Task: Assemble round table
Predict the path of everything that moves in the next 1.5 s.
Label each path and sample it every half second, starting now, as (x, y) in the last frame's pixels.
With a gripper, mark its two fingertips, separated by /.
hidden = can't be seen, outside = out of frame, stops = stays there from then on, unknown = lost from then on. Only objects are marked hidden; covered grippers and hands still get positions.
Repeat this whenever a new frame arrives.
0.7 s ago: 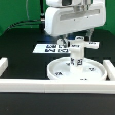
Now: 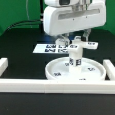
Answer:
gripper: (71, 45)/(82, 43) (71, 44)/(86, 44) (73, 43)/(85, 45) (75, 43)/(84, 45)

